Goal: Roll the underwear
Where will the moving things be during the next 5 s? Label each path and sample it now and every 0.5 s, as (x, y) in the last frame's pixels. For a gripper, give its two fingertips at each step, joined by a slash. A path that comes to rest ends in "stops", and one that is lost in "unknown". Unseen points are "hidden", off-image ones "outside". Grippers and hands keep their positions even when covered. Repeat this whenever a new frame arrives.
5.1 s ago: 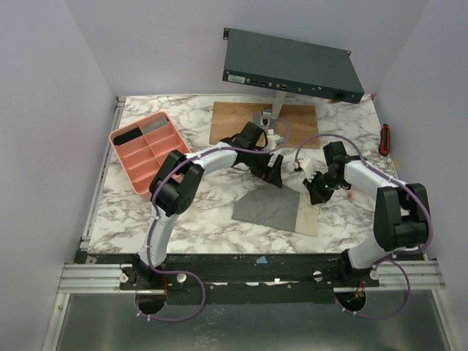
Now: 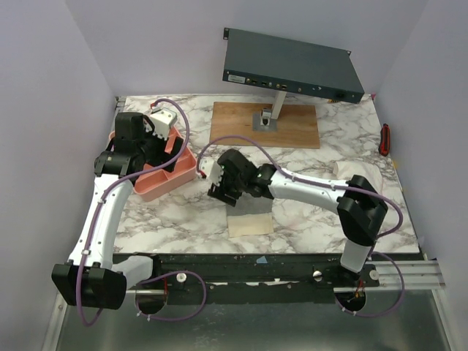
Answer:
grey underwear with cream waistband: (249, 208) (253, 208) (257, 208) (261, 208) (264, 208) (268, 208) (272, 208) (273, 208) (273, 208) (272, 207) (271, 205)
robot's left gripper: (151, 146)/(176, 158) (149, 145)/(176, 158) (154, 149)/(179, 162) (182, 156)/(201, 175) (219, 184)/(229, 209) (220, 180)/(231, 204) (216, 181)/(227, 204) (214, 180)/(226, 203) (213, 183)/(224, 206) (228, 204)/(233, 229) (241, 209)/(243, 235)
robot's right gripper: (222, 198)/(228, 180) (234, 172)/(242, 158) (253, 167)/(263, 155) (300, 191)/(312, 179) (298, 208)/(306, 192) (295, 234)/(296, 219) (288, 234)/(288, 219) (289, 234)/(289, 223) (287, 227)/(287, 227) (286, 226)/(286, 226) (284, 219)/(284, 219)

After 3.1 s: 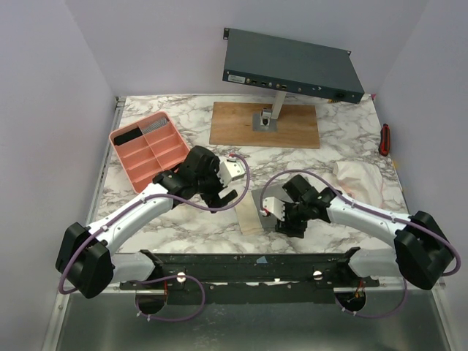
robot's left gripper: (215, 180)/(227, 204) (214, 180)/(226, 203) (214, 185)/(224, 209) (231, 207)/(235, 233) (241, 210)/(244, 235) (242, 213)/(244, 237) (242, 216)/(243, 231) (240, 226)/(240, 227) (242, 231)/(242, 232) (241, 225)/(241, 226) (236, 212)/(237, 212)
robot's right gripper: (288, 235)/(288, 220) (288, 232)/(289, 224) (286, 226)/(286, 226) (286, 225)/(286, 225) (283, 218)/(283, 218) (283, 220)/(283, 220) (285, 220)/(285, 220) (286, 221)/(286, 221) (288, 222)/(288, 222) (285, 207)/(285, 207) (280, 192)/(280, 192)

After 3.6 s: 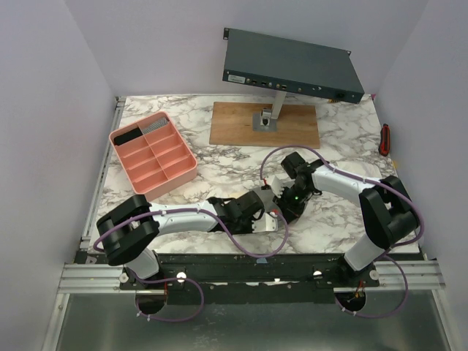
robot's left gripper: (240, 227)/(240, 227) (242, 232)/(242, 233) (240, 221)/(240, 222) (236, 212)/(236, 213) (233, 209)/(233, 209) (230, 208)/(231, 208) (226, 207)/(227, 210) (225, 206)/(227, 209) (225, 203)/(227, 206) (220, 190)/(226, 199) (217, 181)/(224, 193)
robot's right gripper: (286, 221)/(286, 221) (287, 220)/(287, 220) (285, 204)/(285, 204) (279, 191)/(279, 191) (278, 193)/(278, 193) (276, 191)/(276, 191) (277, 191)/(278, 189) (274, 187)/(276, 183) (273, 178)/(277, 171) (286, 189)/(292, 180) (297, 198)/(304, 189)

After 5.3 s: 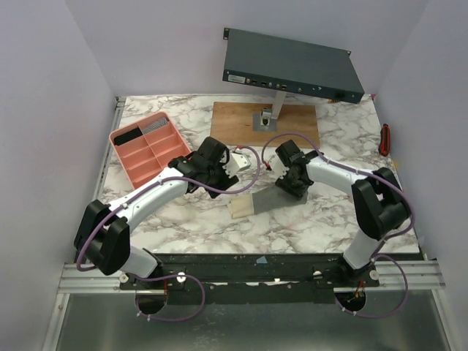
grey underwear with cream waistband: (268, 199) (265, 194) (263, 190) (263, 189) (263, 189) (267, 192) (275, 197) (279, 199) stops
robot's left gripper: (215, 179)/(222, 191) (204, 172)/(213, 184) (191, 165)/(204, 178) (174, 160)/(189, 170) (172, 161)/(187, 170) (173, 160)/(188, 170) (173, 159)/(188, 170) (173, 158)/(188, 169) (174, 159)/(189, 170) (174, 159)/(190, 171) (176, 158)/(194, 172)
robot's right gripper: (299, 196)/(305, 187) (284, 172)/(290, 162) (262, 153)/(267, 144) (243, 199)/(246, 188) (243, 213)/(245, 203) (265, 224)/(265, 213) (283, 230)/(283, 213) (284, 238)/(283, 221) (283, 240)/(282, 224) (282, 237)/(281, 228) (281, 233)/(281, 233)

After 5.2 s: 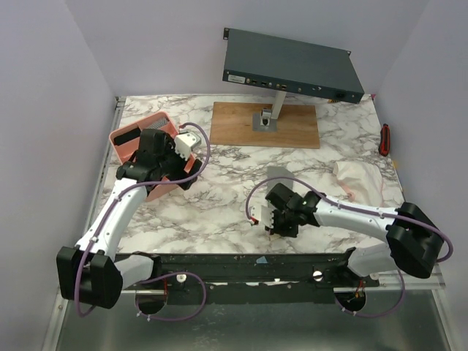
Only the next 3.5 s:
robot's left gripper: (179, 162)/(197, 178) (204, 176)/(217, 199) (238, 196)/(242, 223) (262, 204)/(264, 230) (269, 205)/(272, 230) (269, 210)/(274, 233) (273, 219)/(274, 226) (271, 223)/(271, 223)
robot's right gripper: (282, 234)/(282, 234) (280, 222)/(280, 222) (277, 220)/(277, 220) stops

